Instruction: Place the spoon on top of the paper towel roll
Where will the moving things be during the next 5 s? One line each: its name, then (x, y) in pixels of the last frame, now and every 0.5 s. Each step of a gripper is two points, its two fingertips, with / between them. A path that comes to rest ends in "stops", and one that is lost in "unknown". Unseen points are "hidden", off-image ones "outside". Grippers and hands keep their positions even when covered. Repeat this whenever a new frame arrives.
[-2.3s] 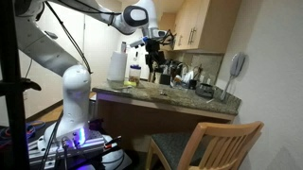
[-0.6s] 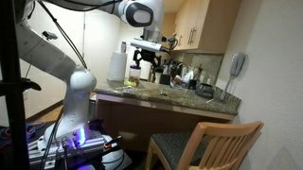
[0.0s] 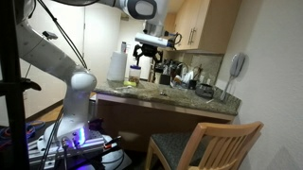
gripper: (154, 69)/(139, 66) (161, 31)/(142, 31) (145, 6)/(125, 5) (137, 22)/(120, 19) (116, 41)/(103, 37) (115, 46)/(104, 45) (115, 58)/(105, 59) (117, 61)/(107, 61) (122, 72)/(112, 72) (124, 74)/(113, 73) (127, 81)/(117, 81)

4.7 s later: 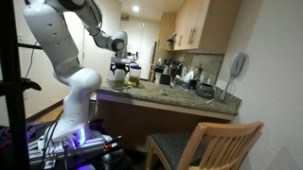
white plastic spoon: (124, 88) (124, 88) (124, 88) (124, 88) (124, 88) (124, 88) (124, 88) (124, 88) (128, 75) (130, 63) (125, 46)
gripper: (125, 76)/(115, 75) (127, 81)/(117, 80) (127, 87)/(118, 85) (127, 88)/(118, 86) (126, 89)/(118, 87) (126, 89)/(121, 88) (124, 88)/(124, 88) (125, 88)/(125, 88) (130, 74)/(130, 74) (131, 66)/(130, 66) (125, 43)/(125, 43)

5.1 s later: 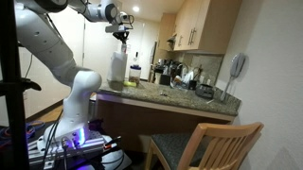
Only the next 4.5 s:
white plastic spoon: (124, 43) (120, 43) (110, 35) (108, 36) (112, 42) (114, 46) (116, 50) (117, 51) stops
gripper: (125, 43)/(125, 43) (122, 43)/(122, 43) (108, 29)/(107, 29) (108, 34)/(108, 34) (113, 41)/(113, 41) (115, 46)/(115, 46) (116, 50)/(116, 50) (118, 48)/(116, 48) (119, 48)/(117, 48) (114, 34)/(107, 35)

